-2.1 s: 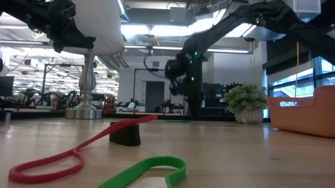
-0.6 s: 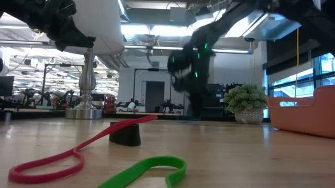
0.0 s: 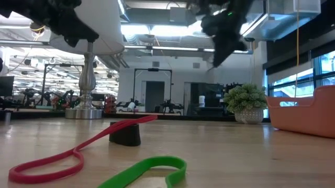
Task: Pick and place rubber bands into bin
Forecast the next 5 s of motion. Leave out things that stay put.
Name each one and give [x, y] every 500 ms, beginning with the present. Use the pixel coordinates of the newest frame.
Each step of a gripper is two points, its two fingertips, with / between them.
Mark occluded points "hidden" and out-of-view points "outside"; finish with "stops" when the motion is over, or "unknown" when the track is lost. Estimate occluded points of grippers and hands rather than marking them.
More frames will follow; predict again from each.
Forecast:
teal rubber band: [214, 63] [283, 65] hidden hidden hidden hidden hidden hidden hidden hidden hidden
red rubber band: [77, 151] [77, 151] [77, 151] [77, 151] [77, 151] [77, 151] [77, 151] [77, 151] [79, 148] [85, 134] [195, 62]
robot's left gripper: [98, 38]/[98, 38] [113, 35]/[113, 35] [116, 30]/[116, 30] [116, 30]/[116, 30] [115, 30]/[115, 30] [113, 34]/[113, 34] [109, 32]/[109, 32] [105, 40]/[104, 40] [103, 41]/[103, 41] stops
robot's right gripper: [213, 66]/[213, 66] [276, 59]/[276, 59] [311, 103]/[311, 103] [321, 120]/[324, 121] [323, 93]/[331, 94] [251, 26]/[256, 38] [174, 39]/[180, 51] [149, 81]/[166, 94] [136, 116]/[161, 131] [131, 96]/[132, 97] outside

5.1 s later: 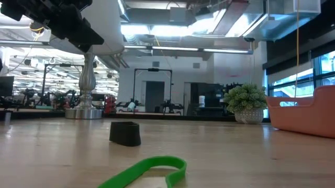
red rubber band: [222, 44] [295, 42] hidden hidden hidden hidden hidden hidden hidden hidden hidden
wide black rubber band: [125, 134] [125, 134] [125, 134] [125, 134] [125, 134] [125, 134] [125, 134] [125, 134] [120, 134] [114, 134] [113, 133]
robot's left gripper: [102, 42]/[102, 42] [104, 39]/[104, 38] [104, 39]/[104, 39] [105, 40]/[105, 40] [105, 40]/[105, 40] [105, 40]/[105, 40] [105, 41]/[105, 40] [104, 40]/[104, 40] [96, 49]/[96, 49] [96, 37]/[96, 37] [90, 33]/[90, 33]
robot's right gripper: outside [298, 20]/[298, 20] outside outside outside outside [277, 56]/[278, 68] [235, 56]/[228, 65] [134, 89]/[143, 92] [107, 139]/[128, 138] [110, 140]/[117, 141]

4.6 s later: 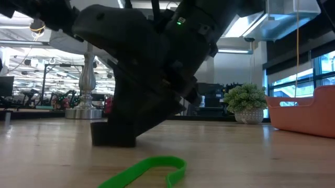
wide black rubber band: [113, 134] [112, 132] [139, 114] [205, 72] [271, 29] hidden hidden hidden hidden hidden hidden
green rubber band: [146, 174] [146, 174] [146, 174] [146, 174] [146, 174] [146, 174] [146, 174] [146, 174] [146, 174] [146, 174] [133, 174]
robot's left gripper: [95, 30]/[95, 30] [91, 38]/[90, 38] [81, 39]/[81, 39] [79, 35]/[79, 35] [82, 40]/[82, 40] stops
robot's right gripper: [107, 139]/[127, 140] [109, 141]/[112, 141] [107, 142]/[108, 142] [163, 67]/[163, 68] [261, 36]/[261, 36] outside outside outside outside/[239, 7] [210, 96]/[206, 105] outside

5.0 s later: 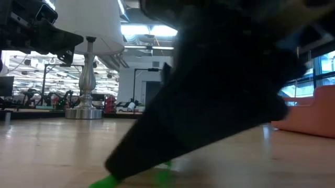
green rubber band: [133, 174] [171, 147] [212, 131] [253, 118] [293, 105] hidden hidden hidden hidden hidden hidden
robot's right gripper: outside [136, 152]/[136, 152] [217, 72]/[217, 72] [272, 50]/[272, 50] [291, 88]/[291, 88] [297, 107]/[299, 107] [292, 91]/[295, 93] [266, 64]/[266, 64] [265, 65]/[265, 65] [259, 51]/[259, 51] [272, 40]/[272, 40]

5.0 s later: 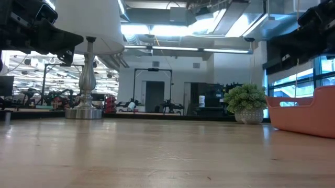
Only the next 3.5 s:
robot's right gripper: [272, 40]/[272, 40] [281, 39]/[280, 39] stops

